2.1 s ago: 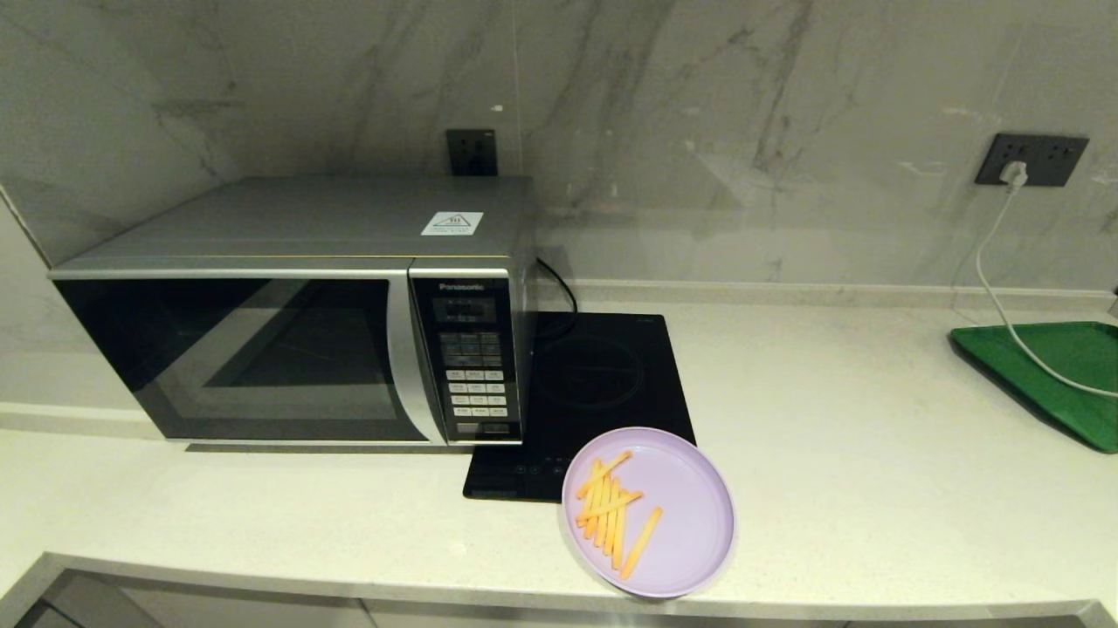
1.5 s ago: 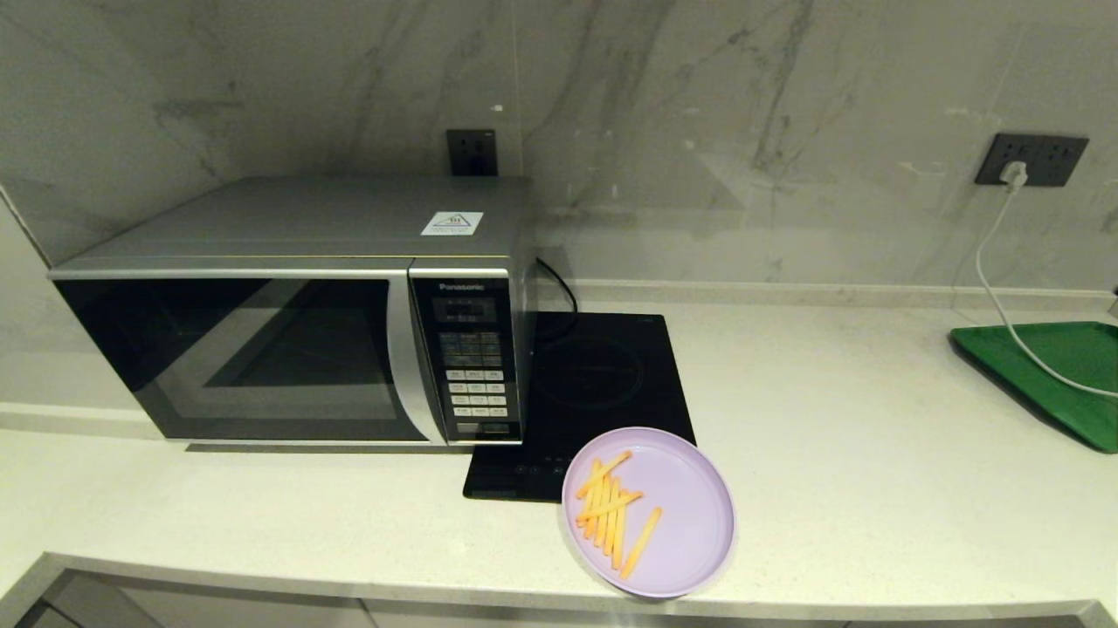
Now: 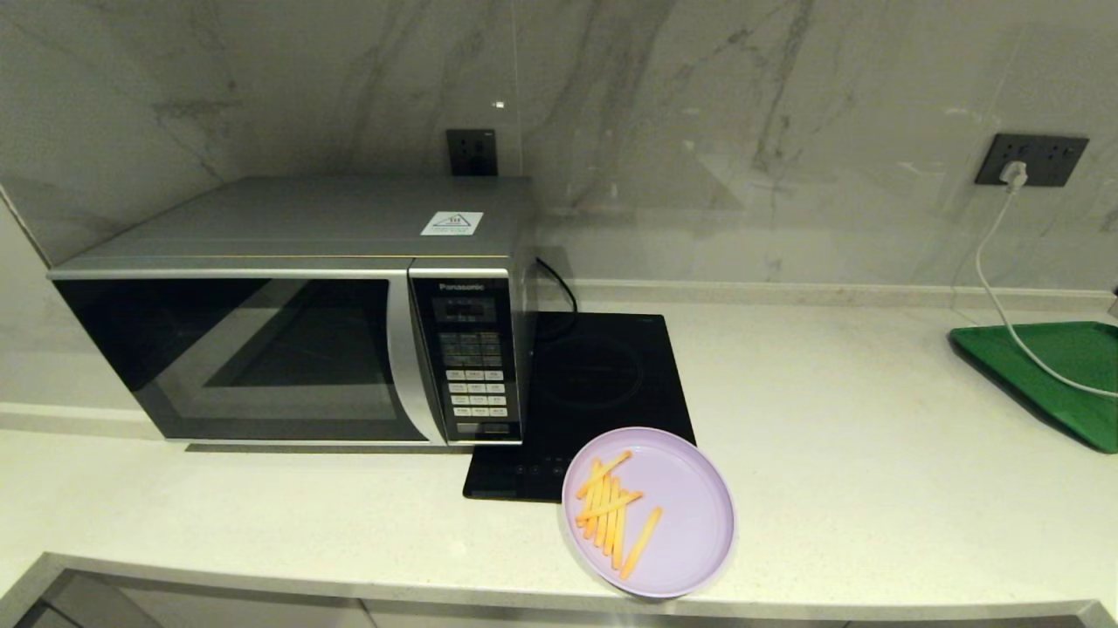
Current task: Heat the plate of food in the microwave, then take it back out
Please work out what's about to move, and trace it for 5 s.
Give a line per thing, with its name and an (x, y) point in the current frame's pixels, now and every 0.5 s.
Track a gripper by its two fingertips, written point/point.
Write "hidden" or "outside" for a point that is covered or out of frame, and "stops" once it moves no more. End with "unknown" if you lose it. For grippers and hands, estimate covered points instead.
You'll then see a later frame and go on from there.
robot's left gripper: outside outside outside (288, 428)/(290, 447) (324, 340)/(322, 346) (343, 393)/(322, 408) (388, 399)/(379, 429) (406, 395)/(402, 432) (422, 392)/(418, 431) (435, 395)/(432, 436) (422, 408)/(405, 428)

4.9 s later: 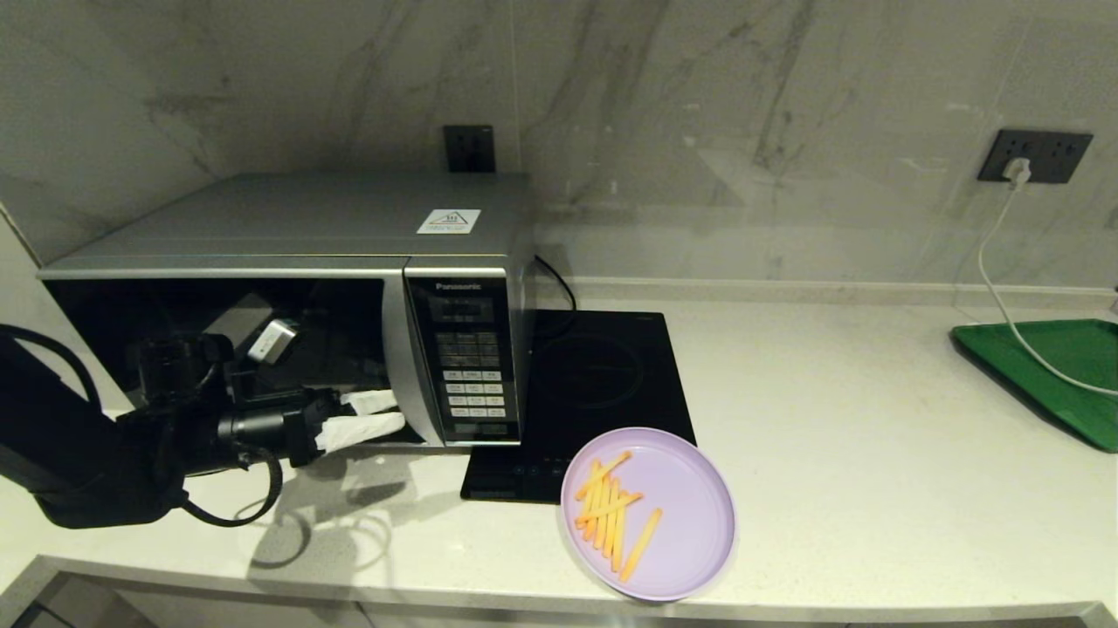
microwave door: (262, 359) (259, 362) (257, 365) (260, 366) (260, 366) (260, 367) (249, 372) stops
robot's left gripper: (426, 405)/(413, 429) (414, 419)/(393, 435) (403, 433)/(376, 450) (367, 438)/(337, 453) (407, 405)/(391, 431) (432, 407)/(414, 435) (384, 451)/(351, 471) (312, 449)/(293, 466) (178, 417)/(176, 427) (268, 270)/(270, 270) (283, 229)/(285, 230)

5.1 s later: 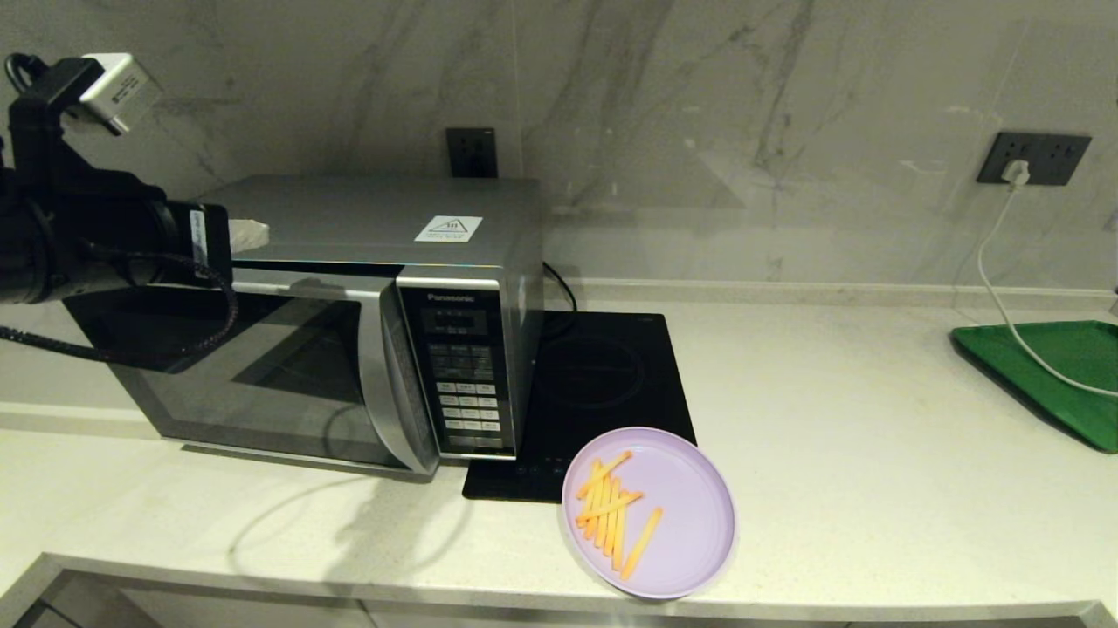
microwave door: (252, 372) (252, 372) (252, 372) (220, 399) (168, 444) (73, 444) (58, 450) (66, 459) (73, 467) (54, 446) (47, 438)
robot's left gripper: (285, 231)/(287, 231) (337, 243)/(339, 243) (368, 258)/(370, 258) (365, 282)/(367, 283) (277, 337)/(280, 338) (118, 350)/(122, 351) (81, 368)/(85, 368) (51, 409)/(54, 409) (20, 395)/(24, 394) outside outside

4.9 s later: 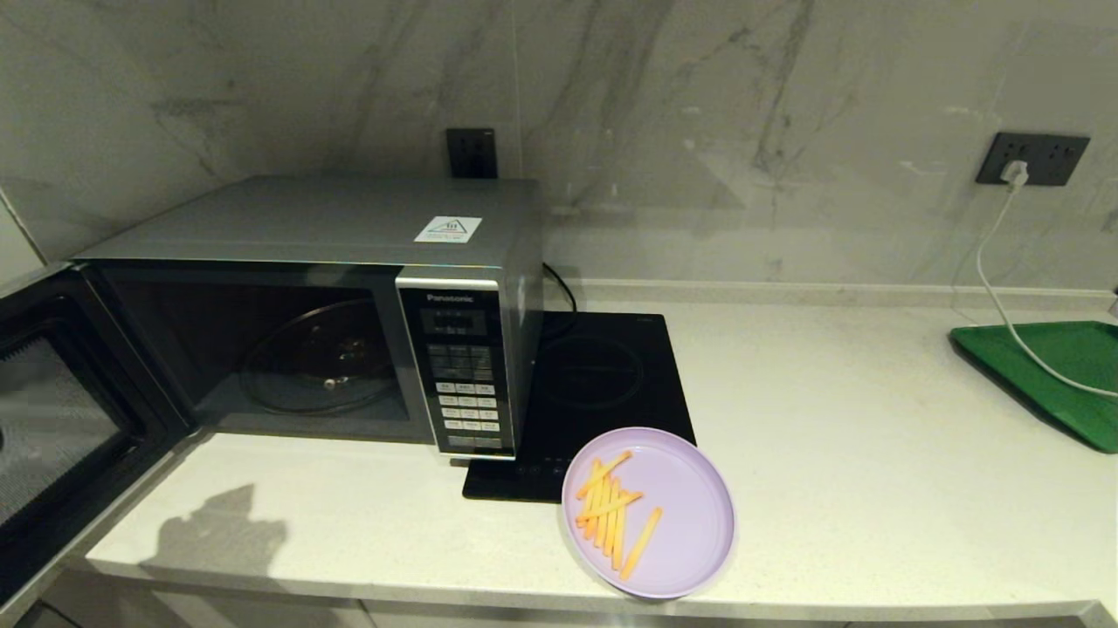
robot's left gripper: outside outside outside (152, 405)/(155, 405) (365, 492)/(415, 480) (454, 497)/(531, 484) (487, 483)/(567, 474) (490, 498)/(573, 495) (483, 500)/(573, 497) (496, 515)/(588, 516) (508, 521)/(601, 524)

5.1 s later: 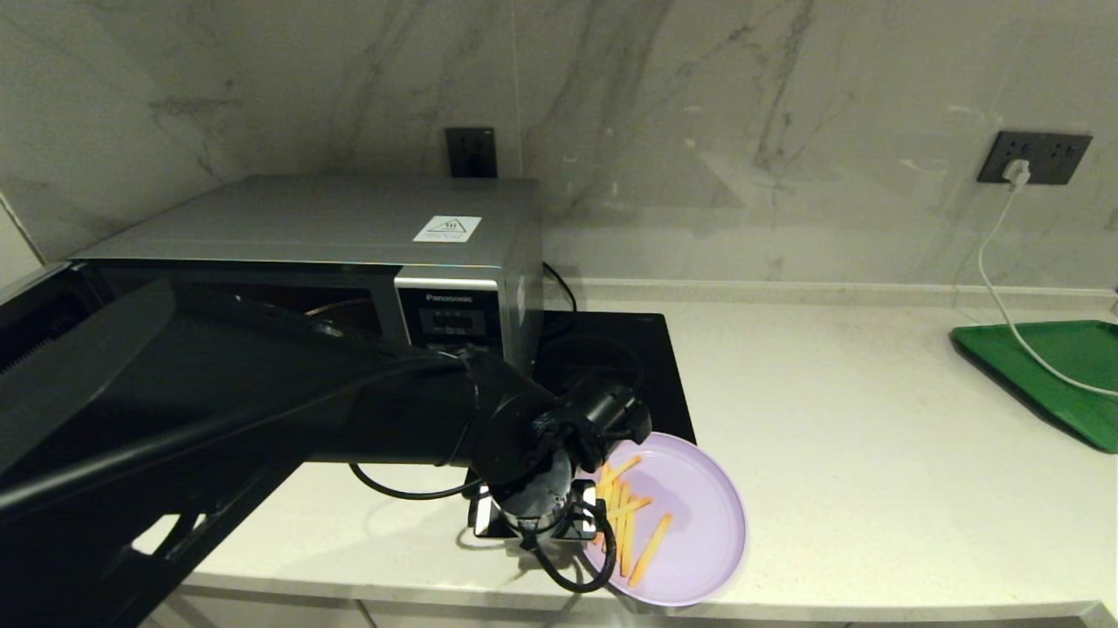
purple plate of fries: (659, 518) (658, 518) (653, 522) (653, 526) (661, 530) (650, 531) (638, 534) (643, 546) (641, 539) (636, 517) (635, 512)
robot's left gripper: (508, 522)/(601, 525) (511, 525)/(602, 530) (503, 516)/(591, 521) (504, 516)/(591, 522) (516, 518)/(602, 524) (536, 522)/(582, 525) (563, 530)/(565, 530) (560, 535)/(562, 535) (558, 524)/(560, 524) (562, 506)/(564, 505) (561, 503)/(563, 502)

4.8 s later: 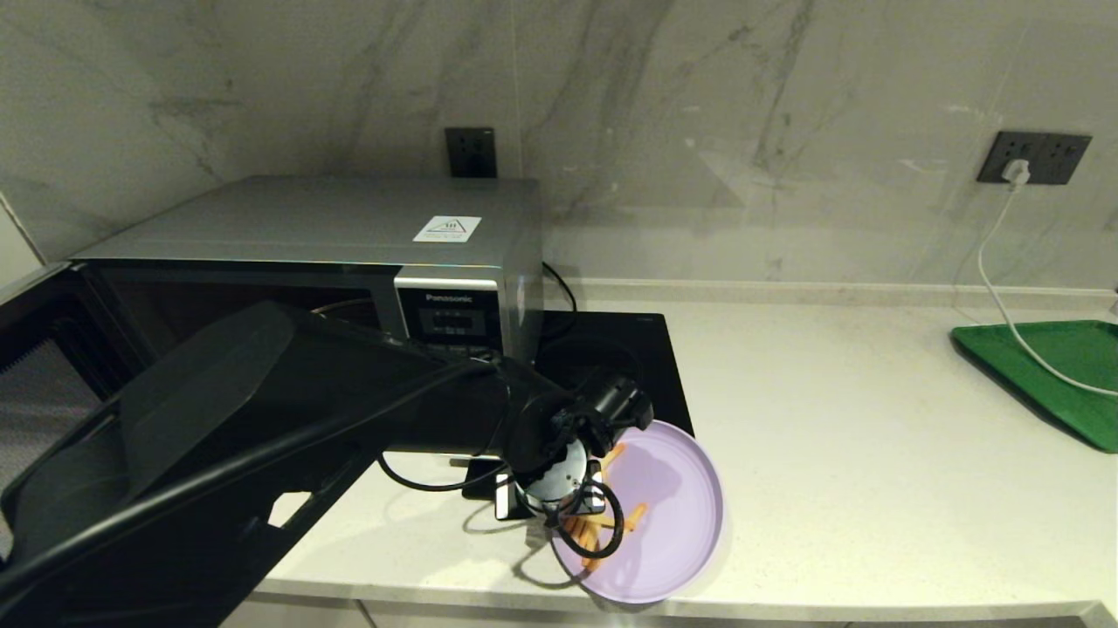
purple plate of fries: (636, 511) (634, 514) (634, 518) (620, 535) (573, 558) stops
robot's left gripper: (563, 502)/(565, 502) (556, 504)/(564, 504) (531, 504)/(587, 501) (511, 500)/(583, 494) (504, 498)/(583, 491) (504, 494)/(586, 486) (476, 489)/(564, 477) (422, 529)/(515, 515) (429, 544)/(522, 531) (458, 555)/(550, 544) (465, 561)/(559, 543)

